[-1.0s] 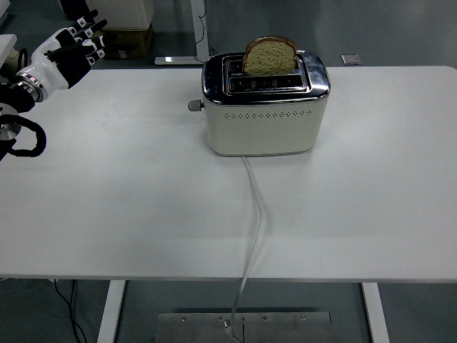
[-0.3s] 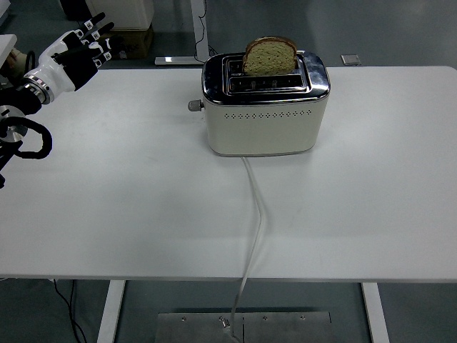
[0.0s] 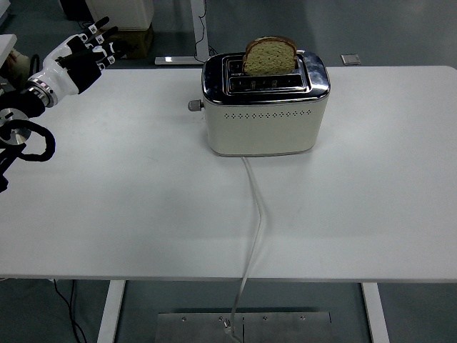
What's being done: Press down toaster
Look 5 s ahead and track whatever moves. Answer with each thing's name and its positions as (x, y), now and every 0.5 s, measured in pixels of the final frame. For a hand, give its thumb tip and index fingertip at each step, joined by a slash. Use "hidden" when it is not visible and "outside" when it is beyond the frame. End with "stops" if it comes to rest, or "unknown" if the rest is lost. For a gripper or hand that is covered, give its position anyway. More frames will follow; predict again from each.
grey toaster lever: (195, 106) (195, 106) (195, 106) (195, 106) (195, 106) (195, 106) (197, 110) (199, 116) (199, 123) (200, 126) (195, 126)
slice of bread: (269, 60) (269, 60) (269, 60) (269, 60) (269, 60) (269, 61) (270, 65) (271, 72) (271, 78) (270, 81) (260, 71)
black and white robot hand: (131, 47)/(109, 19) (135, 23)/(121, 0) (152, 103)/(165, 40) (128, 142)/(159, 86) (149, 146)/(179, 96) (163, 148)/(193, 100) (167, 155)/(197, 106) (170, 161)/(199, 113) (172, 168)/(200, 120) (172, 172)/(199, 124) (167, 177)/(193, 130)

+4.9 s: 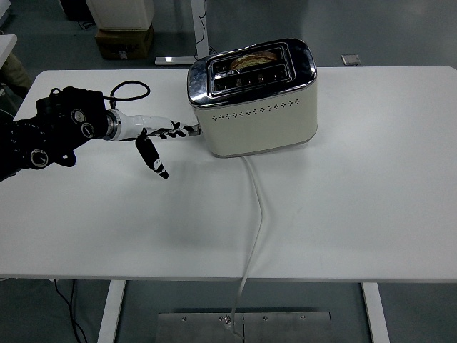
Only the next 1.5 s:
cream and chrome toaster: (255, 99) (268, 105) stops
grey toaster lever: (194, 130) (198, 108) stops
slice of bread: (257, 74) (272, 61) stops
black and white robot hand: (167, 177)/(193, 129) (167, 177)/(192, 131) (164, 75)/(180, 17) outside

